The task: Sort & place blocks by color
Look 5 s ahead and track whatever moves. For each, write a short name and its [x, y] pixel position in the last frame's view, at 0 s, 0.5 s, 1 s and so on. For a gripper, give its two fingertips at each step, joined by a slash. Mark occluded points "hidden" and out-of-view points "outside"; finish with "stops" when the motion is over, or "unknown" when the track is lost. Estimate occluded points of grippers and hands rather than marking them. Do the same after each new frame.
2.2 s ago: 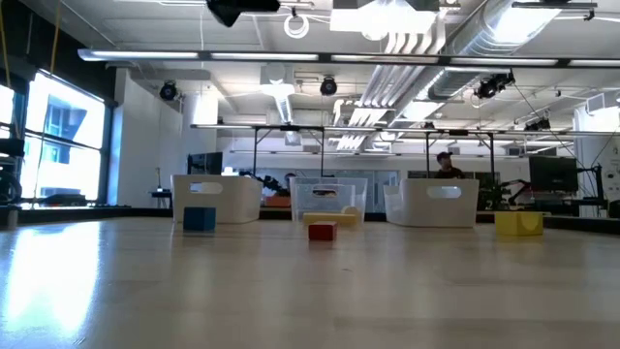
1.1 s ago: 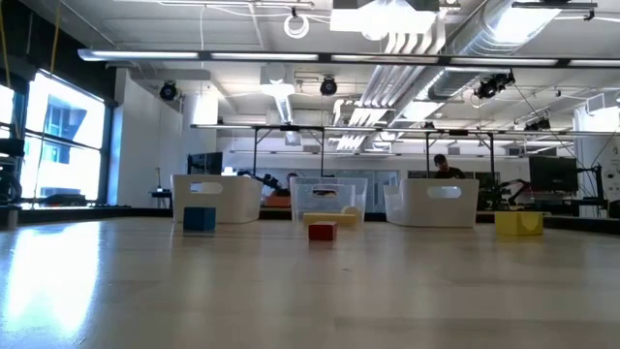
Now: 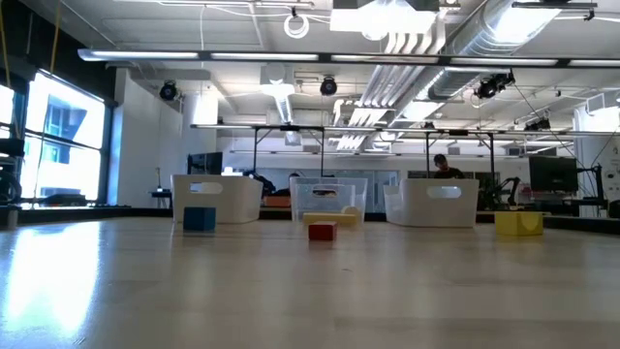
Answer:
short red block: hidden hidden [257, 49] [246, 91] [237, 129] [231, 160] hidden hidden hidden hidden hidden
robot's left gripper: outside outside [263, 63]/[258, 58] [244, 111]/[244, 110] [230, 154]/[232, 155] [221, 172]/[225, 174] [218, 173]/[224, 174] [213, 150]/[217, 151] [211, 132]/[211, 127] [213, 127]/[210, 122] [213, 127]/[210, 122]
robot's right gripper: outside outside outside outside outside outside/[352, 3] [348, 28]/[365, 40] [352, 34]/[367, 44] [419, 115]/[429, 110] [472, 160]/[478, 148] [499, 197]/[505, 184]

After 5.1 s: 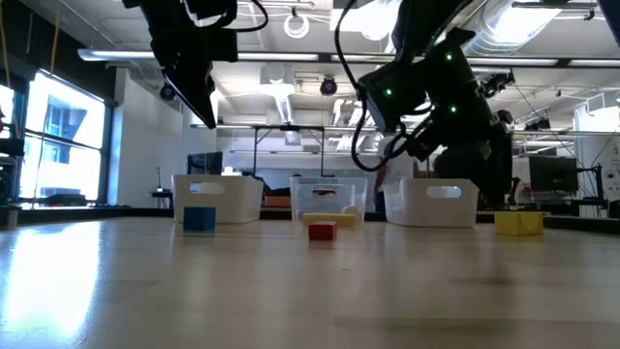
yellow block: [518, 223] [518, 223] [505, 217] [476, 205] [386, 169] [330, 144] [329, 157] [332, 163] [330, 176] [328, 190] [326, 204]
robot's left gripper: [213, 127]/[210, 122] [213, 127]/[210, 122] [214, 127]/[212, 122] [215, 126]/[213, 121] [215, 127]/[213, 121] [215, 125]/[212, 119] [214, 120]/[208, 112] [208, 116]/[200, 107] [208, 115]/[199, 106] [207, 117]/[204, 109] [201, 121]/[197, 115]
robot's right gripper: [503, 202]/[509, 189] [512, 226]/[517, 216] [524, 227]/[524, 227] [477, 211]/[477, 211] [370, 162]/[370, 162] [324, 142]/[324, 142] [323, 153]/[323, 153] [324, 161]/[325, 161] [323, 161]/[330, 161] [315, 158]/[323, 160] [302, 150]/[311, 154]

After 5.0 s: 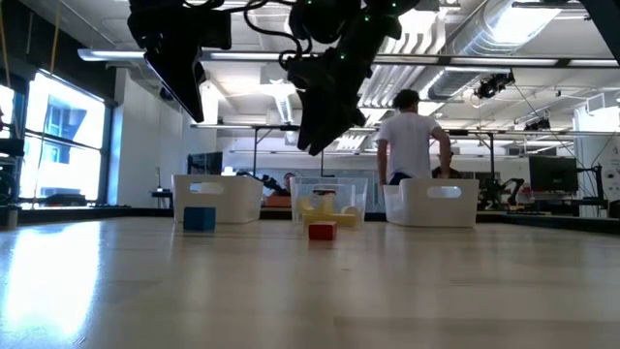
long red block: [323, 231] [323, 231] [323, 231] [322, 231] [322, 230] [322, 230] [325, 228] [330, 226] [330, 206] [326, 158] [312, 66]
robot's left gripper: [201, 121]/[197, 115] [201, 121]/[197, 115] [201, 121]/[197, 114] [202, 120]/[198, 114] [206, 120]/[203, 115] [206, 120]/[203, 115] [207, 120]/[204, 115] [207, 120]/[204, 115] [207, 119]/[201, 113] [207, 116]/[200, 108] [229, 89]/[215, 71]
robot's right gripper: [301, 149]/[311, 154] [296, 136]/[310, 146] [309, 136]/[331, 146] [308, 142]/[333, 151] [315, 198]/[341, 203] [314, 212]/[339, 216] [312, 231]/[338, 235] [328, 233]/[331, 233] [330, 233]/[334, 233] [321, 172]/[325, 173] [303, 67]/[307, 72]

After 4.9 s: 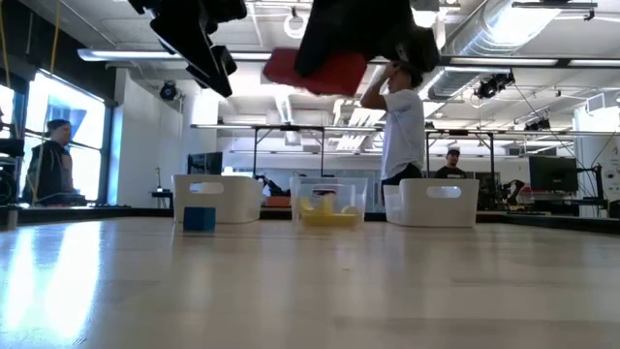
long red block: [315, 71] [301, 48] [288, 24] [274, 1] [261, 3] [257, 4] [242, 33] [224, 82] [230, 123] [215, 144] [213, 174]
robot's left gripper: [227, 94]/[214, 78] [234, 58]/[210, 37] [245, 8]/outside outside outside outside outside [226, 77]/[221, 74] [234, 119]/[232, 119] [216, 139]/[216, 139] [214, 158]/[216, 159]
robot's right gripper: [305, 81]/[309, 85] [295, 32]/[299, 37] outside outside [242, 1]/[246, 5] [240, 1]/[243, 6] outside/[246, 10] outside/[255, 21] outside/[255, 22] [235, 2]/[256, 27] [235, 6]/[256, 30]

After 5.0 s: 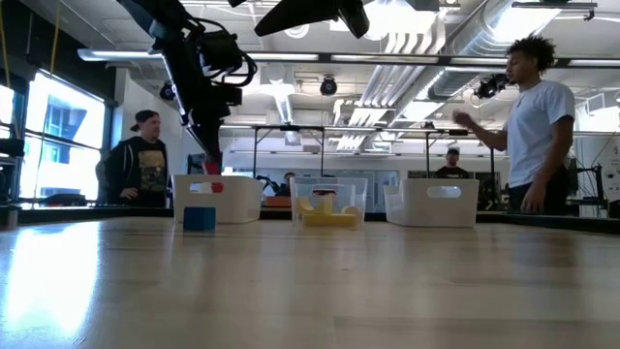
robot's left gripper: [214, 158]/[216, 159] [212, 157]/[214, 159] [201, 147]/[200, 148] [200, 129]/[189, 125] [189, 114]/[166, 104] [194, 140]/[171, 135] [211, 166]/[197, 167] [208, 193]/[194, 196] [203, 209]/[188, 213] [214, 218]/[200, 223] [213, 220]/[205, 224]

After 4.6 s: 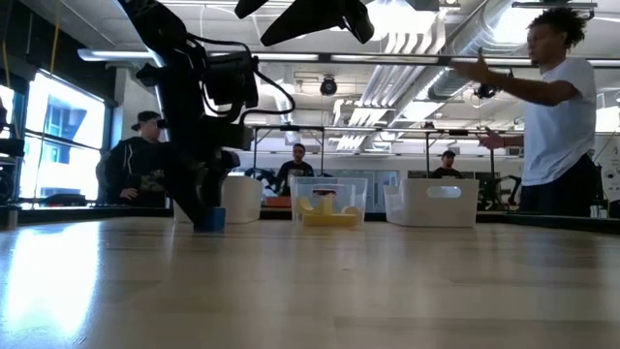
blue block: [209, 219] [212, 218] [214, 186] [230, 102] [241, 67] [250, 47] [251, 36] [251, 37] [265, 57] [301, 102] [351, 136]
robot's left gripper: [215, 220]/[201, 225] [213, 220]/[206, 223] [216, 203]/[207, 202] [232, 109]/[221, 100] [248, 77]/[239, 69] [250, 54]/[241, 46] [255, 35]/[246, 26] [255, 37]/[244, 27] [256, 49]/[241, 34] [257, 61]/[248, 54] [251, 70]/[240, 64]
robot's right gripper: [242, 15]/[262, 38] [242, 16]/[263, 39] [238, 7]/[258, 36] [239, 8]/[258, 35] [244, 17]/[258, 35] [248, 24]/[262, 37] [245, 22]/[260, 38] [249, 26]/[256, 34] [250, 30]/[257, 38] [287, 88]/[293, 91] [351, 141]/[357, 138]

